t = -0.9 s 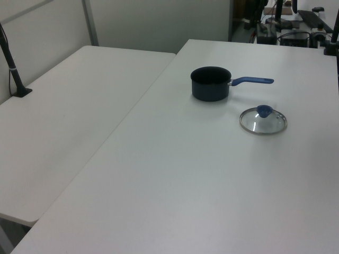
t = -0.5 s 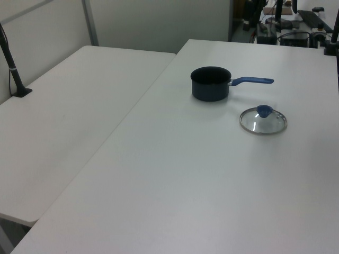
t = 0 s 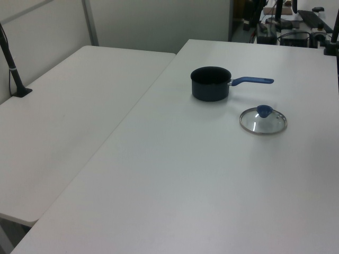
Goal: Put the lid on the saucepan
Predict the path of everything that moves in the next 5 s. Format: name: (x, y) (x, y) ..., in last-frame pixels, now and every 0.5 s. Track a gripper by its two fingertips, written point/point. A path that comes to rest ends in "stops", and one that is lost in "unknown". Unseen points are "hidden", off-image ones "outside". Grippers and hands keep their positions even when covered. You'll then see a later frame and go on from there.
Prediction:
glass lid with blue knob: (263, 120) (263, 120) (263, 120) (263, 120) (263, 120) (263, 120) (263, 120) (262, 119) (253, 83) (234, 53) (218, 52)
gripper: (256, 21)/(247, 30) (273, 45)/(274, 55) (274, 97)/(271, 111) (271, 101)/(263, 113) (271, 107)/(262, 119) (266, 102)/(256, 114) (267, 108)/(258, 119) (265, 116)/(260, 124) (256, 78)/(251, 84) (237, 46)/(230, 51) (220, 49)/(213, 53)

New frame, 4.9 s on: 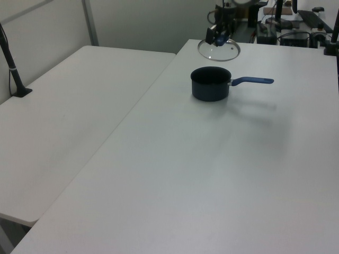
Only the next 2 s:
glass lid with blue knob: (219, 49) (213, 65) (212, 71) stops
gripper: (222, 46)/(215, 50) (216, 62)/(209, 65) (215, 71)/(208, 74) (220, 65)/(204, 72) (246, 31)/(229, 38)

